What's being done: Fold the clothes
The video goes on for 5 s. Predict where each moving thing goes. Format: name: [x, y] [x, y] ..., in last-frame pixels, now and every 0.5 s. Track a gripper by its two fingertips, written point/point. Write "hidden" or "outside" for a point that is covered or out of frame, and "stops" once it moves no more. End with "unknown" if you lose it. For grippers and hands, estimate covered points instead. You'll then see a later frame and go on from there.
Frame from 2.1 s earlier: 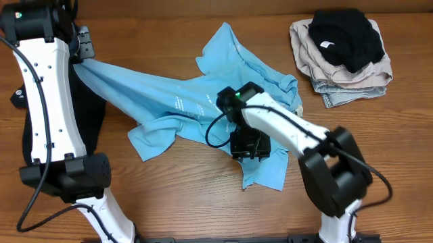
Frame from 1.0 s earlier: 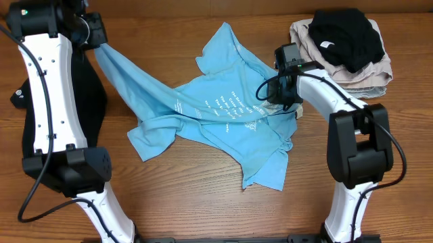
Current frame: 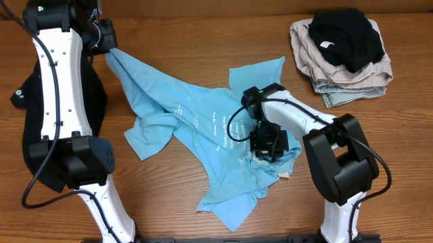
light blue t-shirt: [214, 132] [214, 132] [214, 132] [214, 132] [214, 132] [216, 124] [218, 117] [218, 110] [207, 104] [197, 98] [196, 105]
robot's left gripper: [108, 47]/[108, 47] [107, 47]/[107, 47] [107, 45]/[107, 45] [107, 46]/[107, 46] [106, 44]/[106, 44] [81, 22]/[81, 22] outside outside outside [39, 13]/[39, 13] [68, 34]/[68, 34]
robot's right gripper: [265, 160]/[274, 160] [273, 88]/[293, 90] [276, 76]/[296, 77] [273, 79]/[284, 80] [279, 83]/[279, 83] [313, 44]/[313, 44] [383, 36]/[383, 36] outside [396, 35]/[396, 35] [313, 5]/[313, 5] [299, 25]/[299, 25]

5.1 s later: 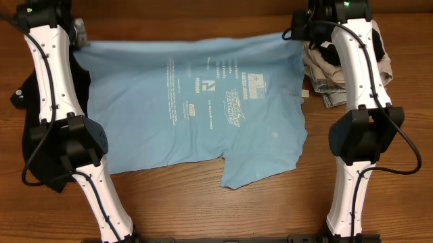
light blue t-shirt: [196, 107] [200, 119] stops
robot's left gripper: [72, 47]/[72, 47] [86, 81]/[87, 81] [75, 94]/[108, 89] [51, 52]/[92, 44] [48, 89]/[95, 75] [67, 129]/[109, 113] [92, 152]/[126, 134] [95, 157]/[127, 138] [92, 171]/[112, 150] [86, 181]/[99, 163] [87, 179]/[97, 165]
robot's right gripper: [297, 34]/[298, 34] [295, 76]/[295, 76] [287, 85]/[302, 87] [317, 63]/[340, 66] [306, 104]/[333, 111] [286, 138]/[306, 149] [279, 133]/[312, 151] [278, 135]/[311, 152] [278, 140]/[307, 154] [274, 139]/[301, 150] [273, 138]/[300, 149]

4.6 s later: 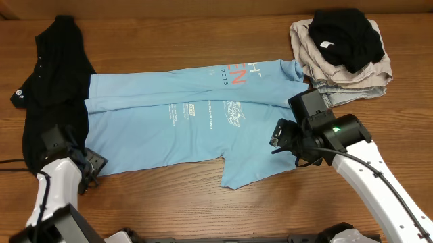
light blue t-shirt: [200, 119] [200, 119] [200, 119] [200, 119] [200, 119] [200, 119] [204, 121] [201, 107] [200, 100] stops
robot's left gripper: [85, 184]/[98, 166] [88, 175]/[96, 165] [103, 169]/[103, 169] [96, 149]/[96, 149] [96, 142]/[96, 142] [96, 140]/[96, 140] [80, 137]/[80, 137] [72, 135]/[73, 135] [78, 109]/[78, 109] [79, 102]/[105, 86] [80, 93]/[108, 79]
robot's right gripper: [274, 139]/[301, 150] [273, 138]/[299, 149] [271, 148]/[296, 159] [262, 154]/[286, 163] [256, 167]/[277, 174] [268, 174]/[270, 175] [285, 178]/[285, 178] [291, 131]/[291, 131] [291, 90]/[291, 90] [273, 81]/[299, 89] [277, 75]/[309, 79]

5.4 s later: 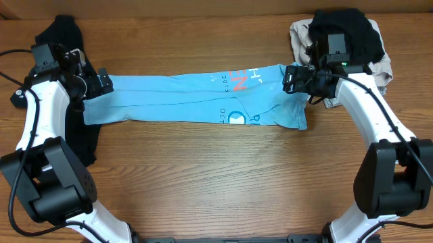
long black garment: [60, 108] [60, 108] [60, 108] [60, 108] [60, 108] [59, 108] [57, 108] [57, 108] [56, 108] [56, 108] [51, 109]
robot's left gripper: [83, 94]/[112, 83] [73, 100]/[103, 87] [88, 117]/[111, 105] [105, 105]/[126, 95] [107, 103]/[129, 95] [88, 113]/[116, 103] [77, 116]/[100, 101] [54, 113]/[73, 98] [77, 105]/[77, 105] [77, 109]/[77, 109] [75, 111]/[75, 111]
robot's right gripper: [284, 82]/[313, 87] [260, 88]/[288, 88] [260, 89]/[288, 89] [260, 89]/[288, 89] [261, 89]/[289, 89] stops

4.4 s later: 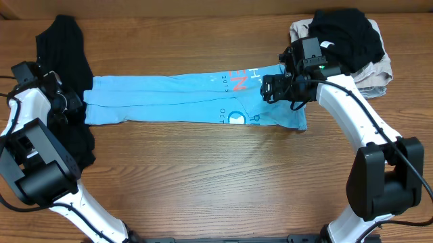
light blue t-shirt: [200, 99] [200, 99] [200, 99] [200, 99] [200, 99] [200, 99] [200, 99] [200, 99] [201, 99] [197, 99] [188, 98]
long black garment: [56, 108] [51, 109] [46, 109] [43, 110] stops
robot's left gripper: [76, 108]/[76, 108] [77, 111]/[77, 111] [55, 117]/[55, 117] [46, 102]/[69, 83] [96, 77]/[125, 73] [89, 85]/[118, 83] [92, 101]/[119, 98] [96, 102]/[117, 99] [113, 100]/[113, 100] [104, 95]/[105, 95] [84, 88]/[85, 88]
robot's right gripper: [262, 92]/[290, 92] [262, 92]/[290, 92] [262, 92]/[291, 92] [262, 92]/[291, 92] [262, 93]/[291, 93] [262, 94]/[291, 94] [262, 94]/[291, 95] [262, 94]/[291, 94] [262, 95]/[291, 95] [263, 98]/[292, 101] [263, 99]/[292, 102]

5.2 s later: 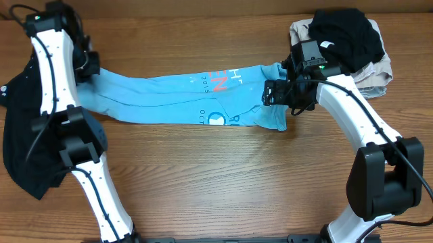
light blue t-shirt: [184, 98] [201, 97] [219, 97] stops
robot's left gripper: [95, 81]/[96, 81] [156, 74]/[156, 74] [195, 74]/[198, 75] [182, 69]/[210, 74] [181, 79]/[181, 79] [198, 97]/[198, 97] [230, 103]/[230, 104] [200, 78]/[203, 79] [180, 76]/[189, 78] stops
robot's right gripper: [263, 99]/[292, 102] [264, 99]/[293, 102] [266, 100]/[296, 103] [274, 98]/[301, 102] [273, 93]/[297, 97] [272, 93]/[297, 98] [272, 94]/[297, 98] [272, 81]/[301, 85] [266, 92]/[292, 96] [260, 93]/[277, 99] [263, 95]/[267, 97]

